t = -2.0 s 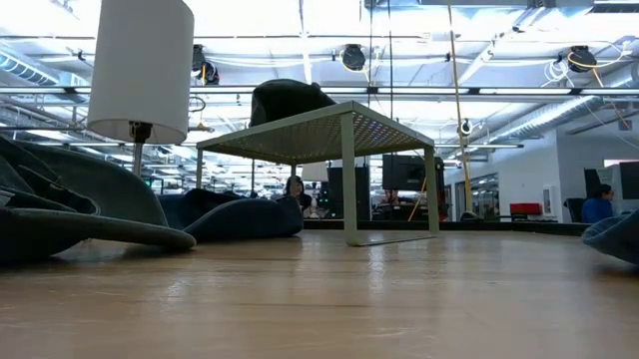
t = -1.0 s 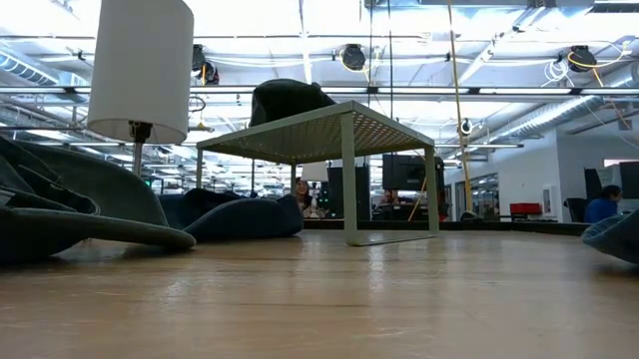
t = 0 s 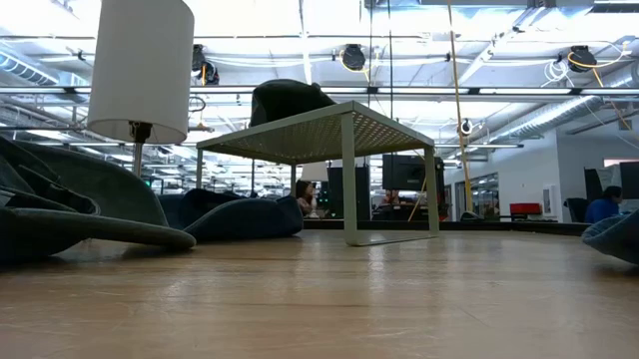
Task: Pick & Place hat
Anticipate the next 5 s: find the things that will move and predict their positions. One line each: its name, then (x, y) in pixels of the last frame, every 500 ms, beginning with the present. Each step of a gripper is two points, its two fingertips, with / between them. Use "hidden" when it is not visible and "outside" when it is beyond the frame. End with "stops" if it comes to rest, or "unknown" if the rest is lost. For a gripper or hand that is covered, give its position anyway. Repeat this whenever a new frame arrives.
dark gray baseball cap: hidden hidden hidden hidden hidden hidden hidden hidden hidden (351, 10) (312, 30)

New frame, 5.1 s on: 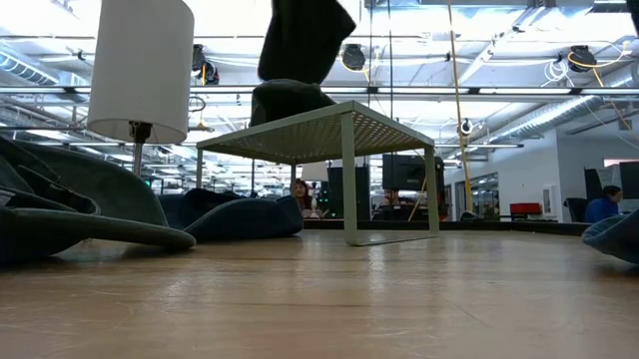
dark gray baseball cap: (303, 35) (289, 53) (278, 70) (282, 83) (285, 95) (289, 102) (292, 101) stops
robot's right gripper: outside (268, 13)/(268, 15) (268, 20)/(268, 21) (281, 35)/(282, 37) (300, 77)/(301, 78) (307, 104)/(316, 111) (317, 52)/(338, 75) outside/(347, 14) outside outside outside

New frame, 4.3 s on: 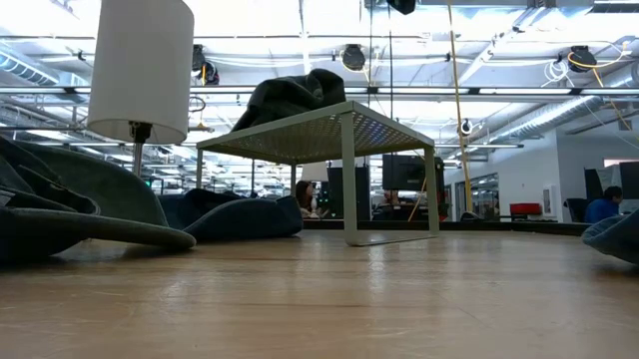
dark green baseball cap: (68, 204) (68, 204) (68, 204) (68, 204) (68, 204) (73, 147) (105, 76) hidden hidden hidden hidden
robot's right gripper: outside outside outside outside/(378, 6) outside outside outside outside outside outside outside

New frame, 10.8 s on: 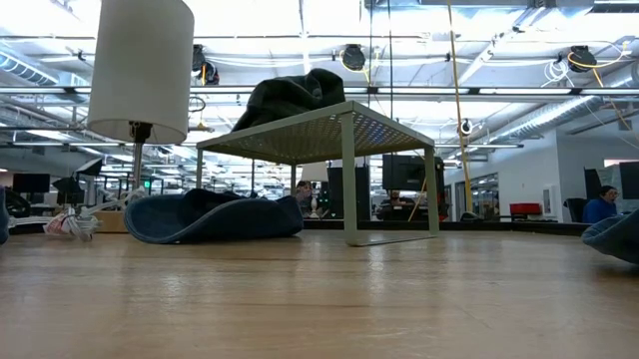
dark green baseball cap: hidden hidden hidden hidden hidden hidden hidden (330, 16) (291, 32) (278, 54) (278, 73)
robot's right gripper: outside outside outside outside outside outside outside outside outside (266, 11)/(267, 13) (274, 26)/(275, 29)

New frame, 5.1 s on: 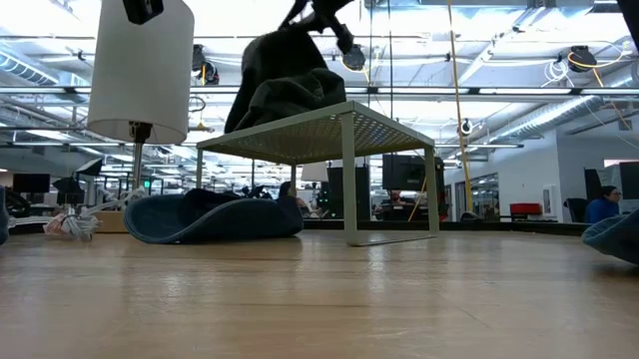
dark green baseball cap: (278, 77) (278, 82) (279, 87) stops
blue denim baseball cap: (214, 217) (214, 217) (214, 217) (214, 217) (214, 217) (214, 217) (214, 217) (210, 209) (206, 201) (195, 130) hidden
robot's left gripper: outside outside outside outside (138, 76)/(155, 48) (128, 138)/(153, 128) (138, 196)/(164, 188) (152, 227)/(172, 220) (158, 201)/(159, 201) (103, 118)/(104, 117) outside
robot's right gripper: (280, 29)/(281, 31) (303, 65)/(305, 66) (308, 91)/(317, 97) (325, 54)/(339, 66) outside/(358, 6) outside outside outside outside outside outside

